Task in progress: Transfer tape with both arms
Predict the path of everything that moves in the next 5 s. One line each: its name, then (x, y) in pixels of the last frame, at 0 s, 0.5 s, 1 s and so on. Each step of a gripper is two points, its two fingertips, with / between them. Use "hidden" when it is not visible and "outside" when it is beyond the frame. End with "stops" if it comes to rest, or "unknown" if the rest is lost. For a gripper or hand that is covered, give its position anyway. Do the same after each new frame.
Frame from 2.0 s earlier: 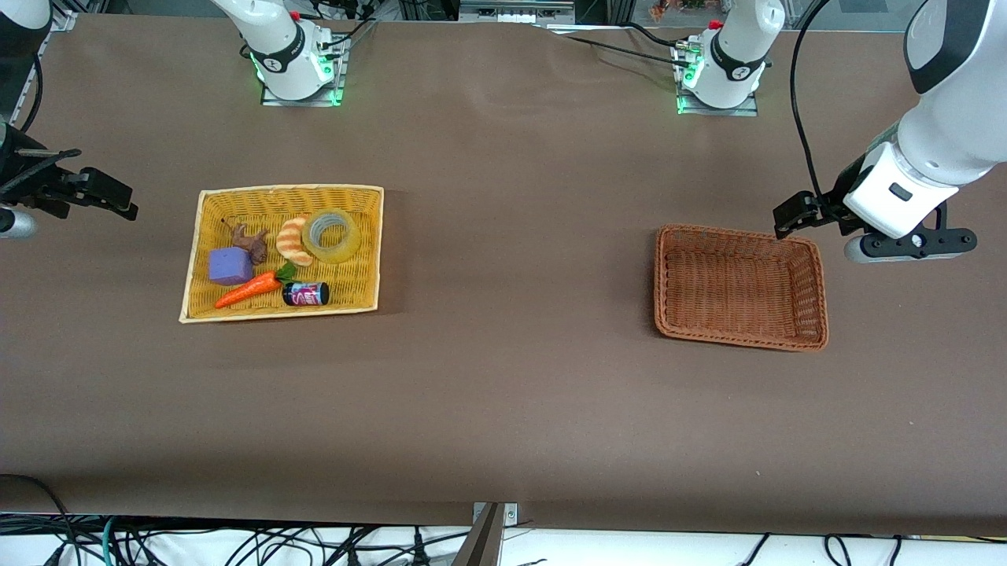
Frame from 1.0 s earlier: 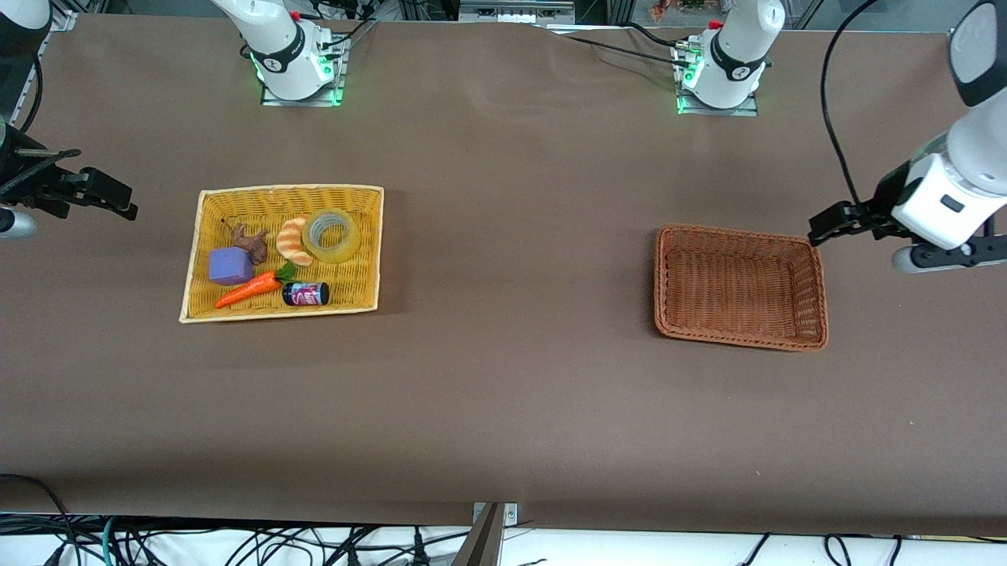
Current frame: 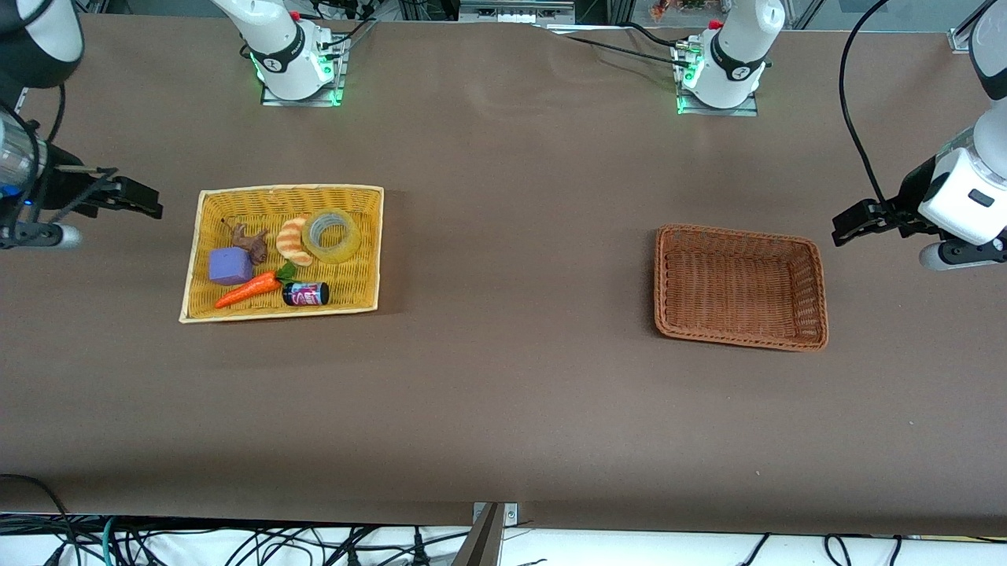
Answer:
yellow tape roll: (330, 236) (330, 236) (330, 236) (330, 236) (330, 236) (330, 236) (333, 234) (341, 230) (454, 231) hidden hidden
robot's left gripper: (837, 238)/(898, 231) (838, 226)/(901, 218) (831, 225)/(893, 218) (828, 223)/(890, 217) (821, 231)/(882, 225) (811, 231)/(872, 227) stops
robot's right gripper: (100, 212)/(159, 213) (223, 224)/(272, 229) (284, 217)/(329, 224) (312, 221)/(352, 227) (325, 226)/(363, 231) (337, 230)/(363, 233) (341, 234)/(350, 236) (349, 231)/(359, 233) (464, 228)/(474, 232) (520, 240)/(529, 245) (522, 249)/(530, 253)

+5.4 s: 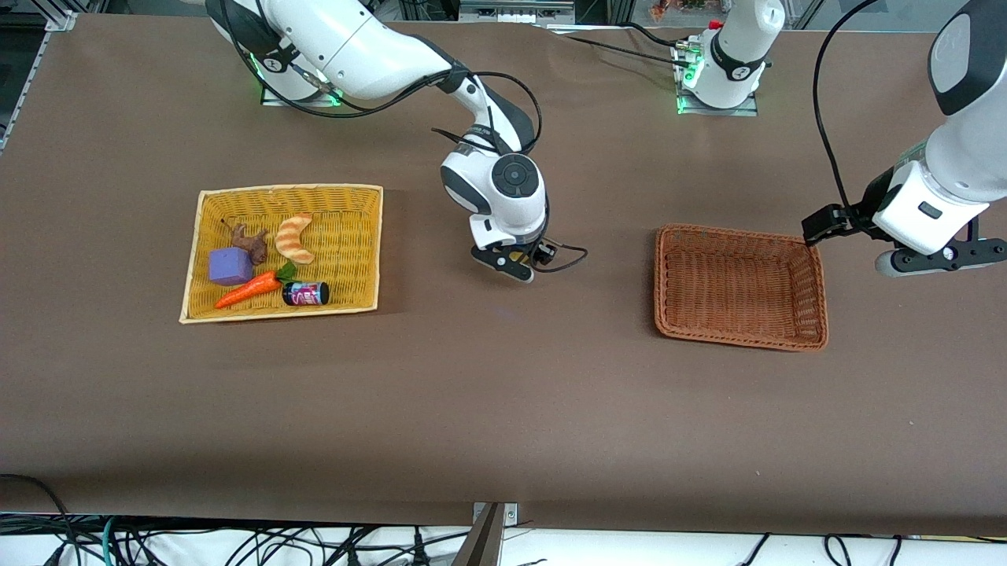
robot's left gripper: (808, 239)/(867, 232) (767, 235)/(824, 225) (780, 242)/(837, 235) (748, 235)/(802, 229) (729, 226)/(783, 224) (763, 230)/(822, 226) (763, 229)/(822, 228) (662, 184)/(718, 195) (526, 178)/(576, 185) (510, 220)/(553, 223) (500, 216)/(540, 219)
robot's right gripper: (513, 252)/(535, 262) (448, 261)/(497, 270) (245, 278)/(305, 279) (73, 259)/(138, 260) (36, 192)/(103, 193) (27, 189)/(95, 188) (30, 190)/(98, 189) (25, 194)/(93, 194) stops

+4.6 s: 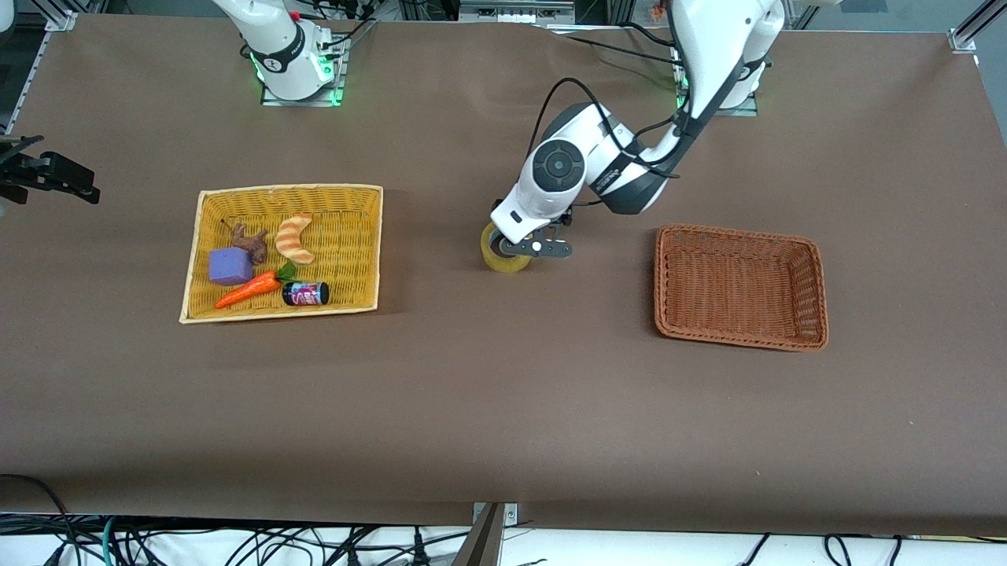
yellow tape roll: (507, 244) (507, 244) (507, 244) (507, 245) (527, 253) (596, 264) (681, 271) (699, 281) stops
robot's left gripper: (506, 218)/(548, 221) (503, 221)/(543, 224) (504, 233)/(543, 235) (515, 241)/(535, 242) (532, 252)/(542, 252) (619, 273)/(630, 275) (708, 274)/(718, 277) (715, 288)/(725, 292) (723, 287)/(756, 299) (743, 223)/(797, 244) (821, 169)/(884, 187)

